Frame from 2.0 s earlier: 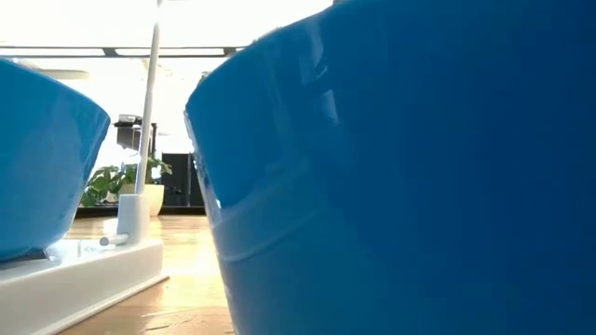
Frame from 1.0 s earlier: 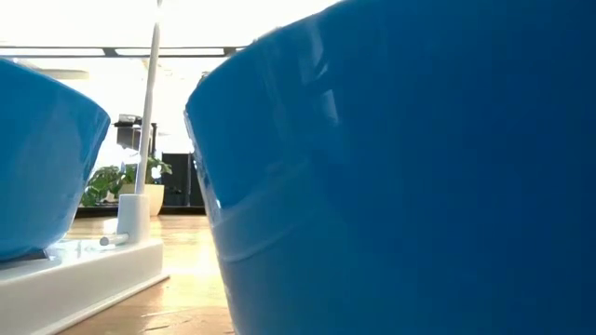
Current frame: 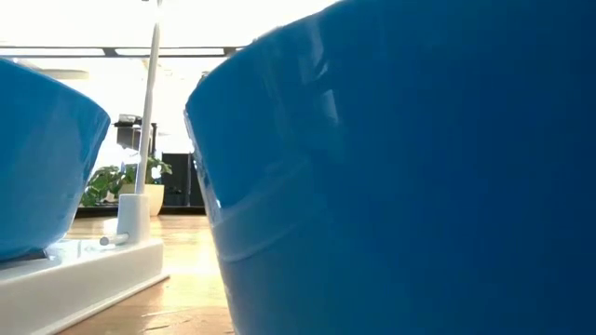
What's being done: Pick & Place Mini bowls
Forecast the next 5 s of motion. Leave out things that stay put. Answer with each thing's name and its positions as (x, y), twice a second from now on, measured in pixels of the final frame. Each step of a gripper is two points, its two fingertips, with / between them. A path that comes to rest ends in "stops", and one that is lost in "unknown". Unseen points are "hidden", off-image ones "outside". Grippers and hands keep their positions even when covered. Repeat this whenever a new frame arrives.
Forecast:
left gripper: outside (144, 4)/(148, 2) (144, 4)/(148, 2) (144, 4)/(148, 2) (143, 6)/(147, 3) (143, 7)/(146, 4) (147, 18)/(151, 14) (165, 69)/(170, 65) (178, 113)/(183, 112) (207, 138)/(218, 136) (212, 172)/(240, 167)

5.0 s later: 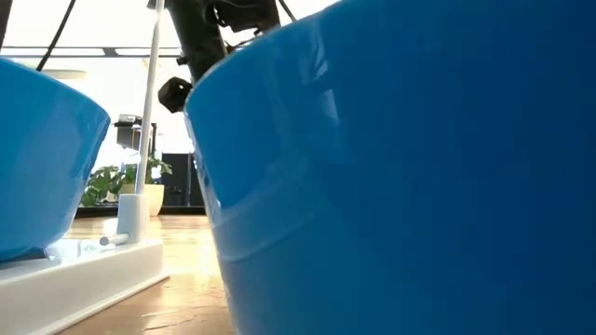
blue bowl: hidden hidden hidden hidden hidden hidden hidden hidden (51, 23) (44, 32) (35, 43)
left gripper: (212, 172)/(240, 167) (219, 190)/(250, 184) (223, 197)/(250, 193) (233, 199)/(240, 197) (225, 174)/(232, 171) (217, 148)/(225, 145) (186, 111)/(194, 108) (139, 67)/(147, 63) (91, 23)/(101, 18) (72, 23)/(82, 19) (61, 35)/(70, 31)

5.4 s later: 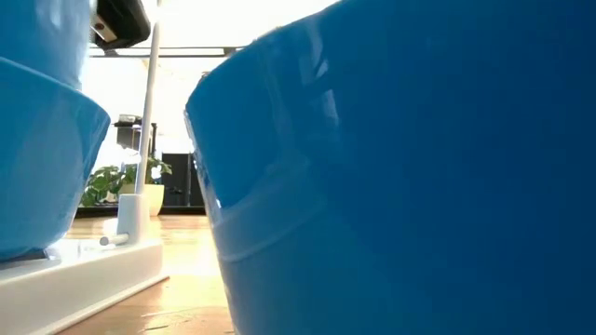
blue bowl: (28, 51) (41, 79) (41, 71) (41, 70) (41, 70) (39, 107) (39, 126) stops
left gripper: (51, 45)/(61, 40) (65, 61)/(74, 56) (62, 43)/(71, 38) (61, 39)/(71, 34) (64, 52)/(74, 48) (61, 89)/(71, 85) (70, 100)/(95, 93) (93, 112)/(112, 104) (141, 77)/(152, 71) (166, 61)/(172, 56) (160, 68)/(165, 63)

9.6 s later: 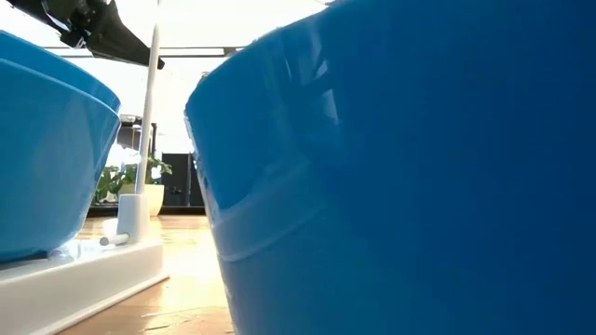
left gripper: (160, 69)/(165, 63) (160, 69)/(165, 63) (160, 69)/(165, 63) (160, 68)/(165, 62) (162, 63)/(167, 57) (164, 58)/(169, 51) (199, 98)/(211, 89) (230, 136)/(248, 125) (243, 163)/(260, 154) (256, 191)/(272, 183) (237, 160)/(250, 154)

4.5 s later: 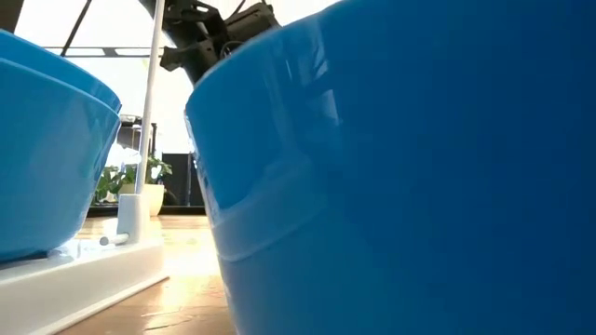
green mini bowl: hidden hidden hidden (197, 103) (73, 47) hidden hidden hidden hidden hidden hidden
left gripper: (256, 191)/(272, 183) (237, 160)/(250, 154) (218, 129)/(228, 124) (199, 99)/(207, 95) (84, 47)/(92, 42) outside outside outside outside outside outside

